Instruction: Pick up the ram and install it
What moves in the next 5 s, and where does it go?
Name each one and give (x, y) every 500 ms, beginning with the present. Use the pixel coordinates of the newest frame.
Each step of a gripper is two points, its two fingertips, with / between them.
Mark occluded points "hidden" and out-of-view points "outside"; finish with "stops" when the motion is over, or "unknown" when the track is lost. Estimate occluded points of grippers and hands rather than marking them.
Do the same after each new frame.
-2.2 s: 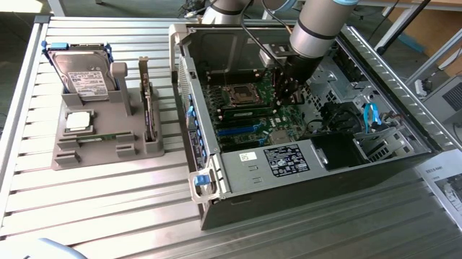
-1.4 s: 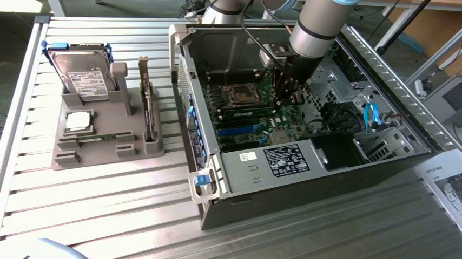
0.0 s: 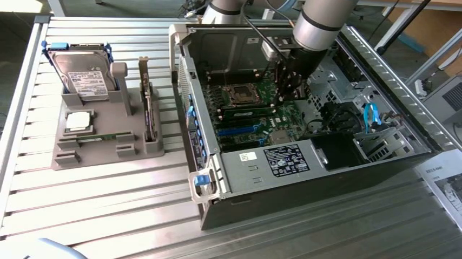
black robot gripper: (279, 104)/(277, 101) (280, 103)/(278, 101) (280, 103)/(279, 100) (281, 102)/(279, 99) (270, 101)/(269, 98) (258, 101)/(257, 98) (248, 103)/(248, 100) (246, 103)/(245, 100) stops

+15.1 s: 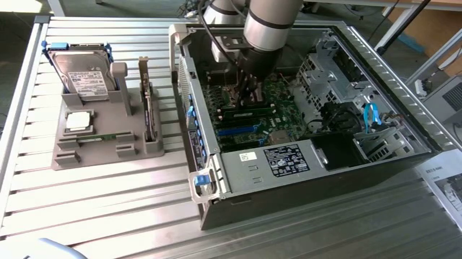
black robot gripper: (239, 108)/(238, 105) (238, 108)/(237, 105) (237, 108)/(236, 105) (236, 108)/(235, 105) (233, 108)/(232, 105) (228, 108)/(227, 105) (226, 108)/(225, 105) stops

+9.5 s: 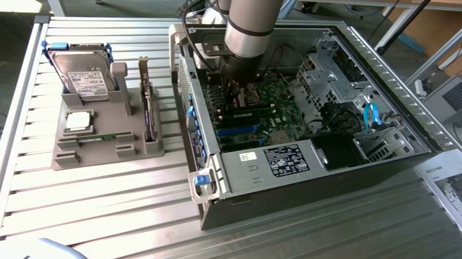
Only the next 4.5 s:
black robot gripper: (224, 112)/(224, 109) (224, 112)/(224, 109) (224, 112)/(224, 109) (224, 112)/(224, 109) (224, 112)/(224, 109) (224, 111)/(224, 108) (225, 108)/(224, 105) (226, 105)/(225, 102) (227, 102)/(226, 99) (228, 96)/(228, 94)

